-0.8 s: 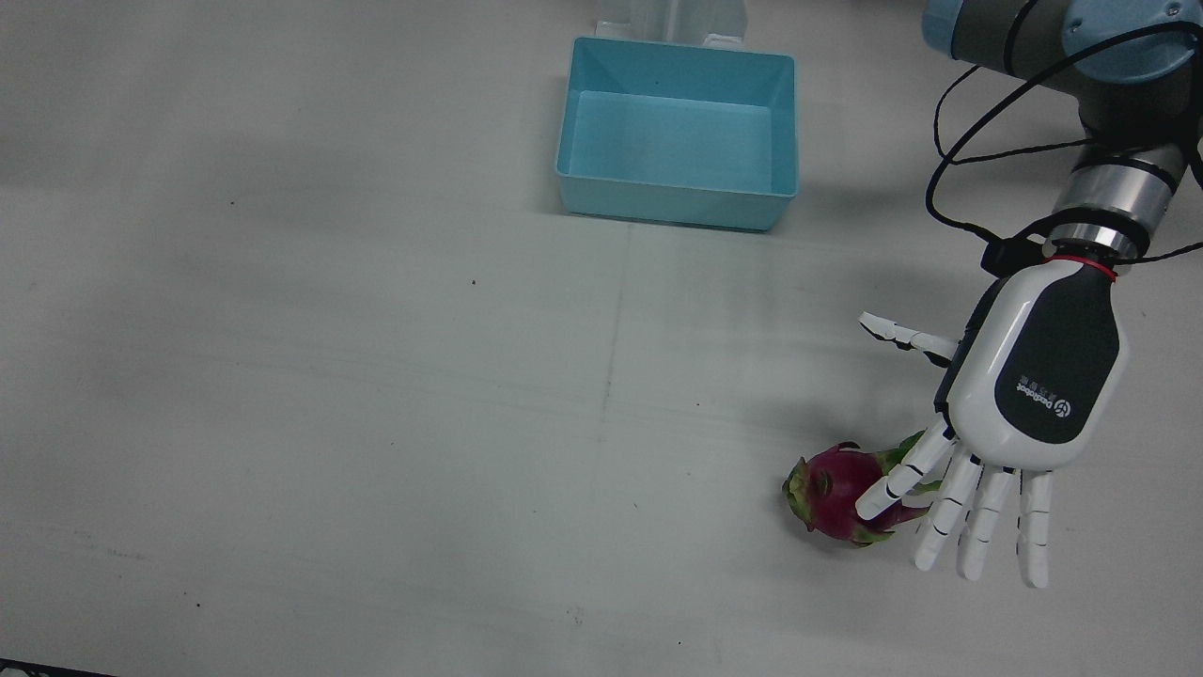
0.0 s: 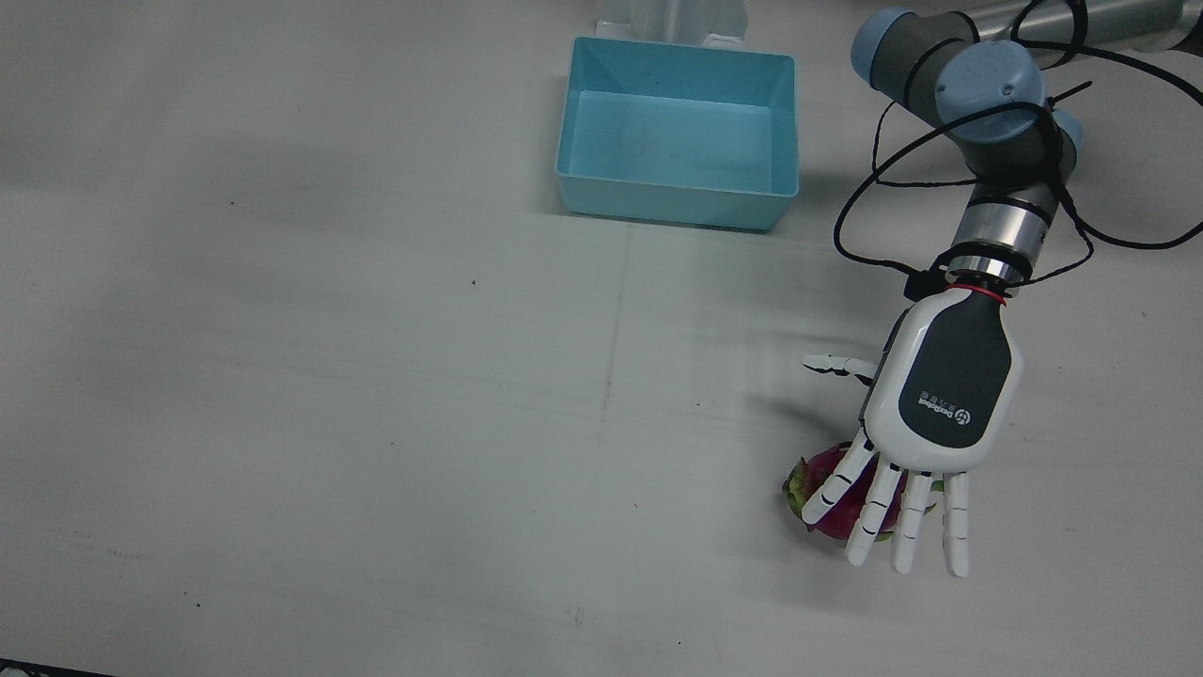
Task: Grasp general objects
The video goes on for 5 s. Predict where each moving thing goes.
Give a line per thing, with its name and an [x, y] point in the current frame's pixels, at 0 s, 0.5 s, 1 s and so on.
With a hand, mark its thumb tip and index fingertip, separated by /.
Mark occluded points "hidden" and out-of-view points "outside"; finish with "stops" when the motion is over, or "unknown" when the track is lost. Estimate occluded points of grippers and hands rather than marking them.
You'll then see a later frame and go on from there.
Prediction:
pink dragon fruit: [853, 493] [853, 493] [853, 493] [851, 493] [846, 492] [841, 491] [794, 386] [738, 260] [695, 159] [676, 108] [657, 58]
white five-fingered robot hand: [806, 361]/[808, 517] [822, 403]/[833, 561] [830, 428]/[846, 586] [833, 438]/[851, 592] [832, 441]/[865, 575] [831, 443]/[879, 558] [796, 339]/[824, 447] [753, 213]/[756, 317] [719, 114]/[701, 214] [700, 70]/[672, 163] [681, 25]/[643, 112]

